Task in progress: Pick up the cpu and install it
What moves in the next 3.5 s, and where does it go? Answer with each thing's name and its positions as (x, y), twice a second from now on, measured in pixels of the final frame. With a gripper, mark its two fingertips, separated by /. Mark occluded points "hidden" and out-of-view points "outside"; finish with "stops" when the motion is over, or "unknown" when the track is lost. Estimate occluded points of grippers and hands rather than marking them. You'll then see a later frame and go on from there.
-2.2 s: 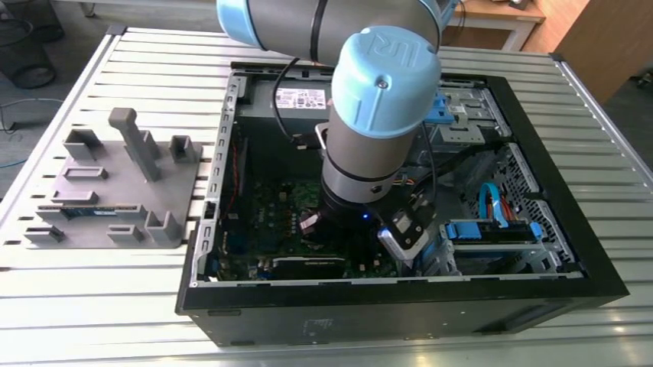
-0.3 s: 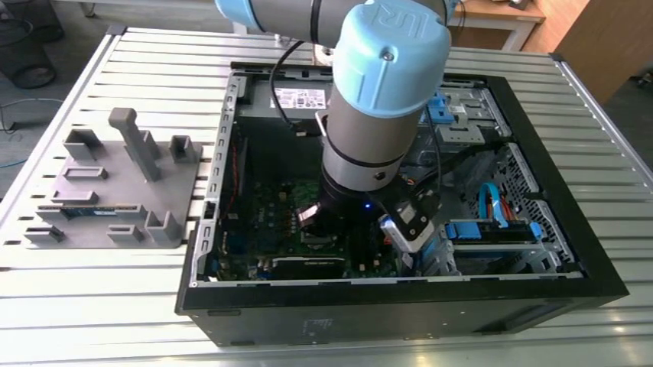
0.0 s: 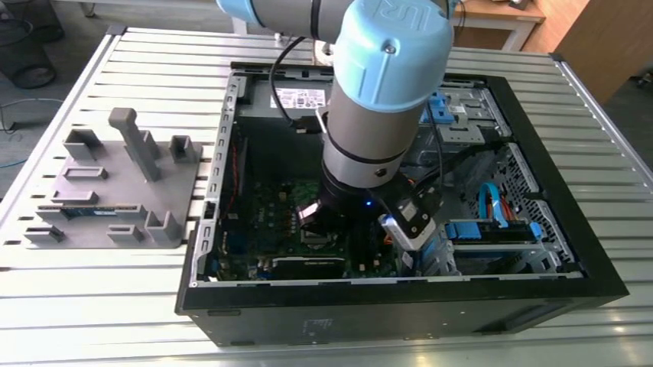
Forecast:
gripper: (345, 241)/(344, 242) (344, 240)/(343, 240) (341, 236)/(340, 236) (334, 233)/(334, 233) (325, 231)/(324, 231) (324, 226)/(323, 226) (324, 218)/(324, 218) (324, 215)/(324, 215)

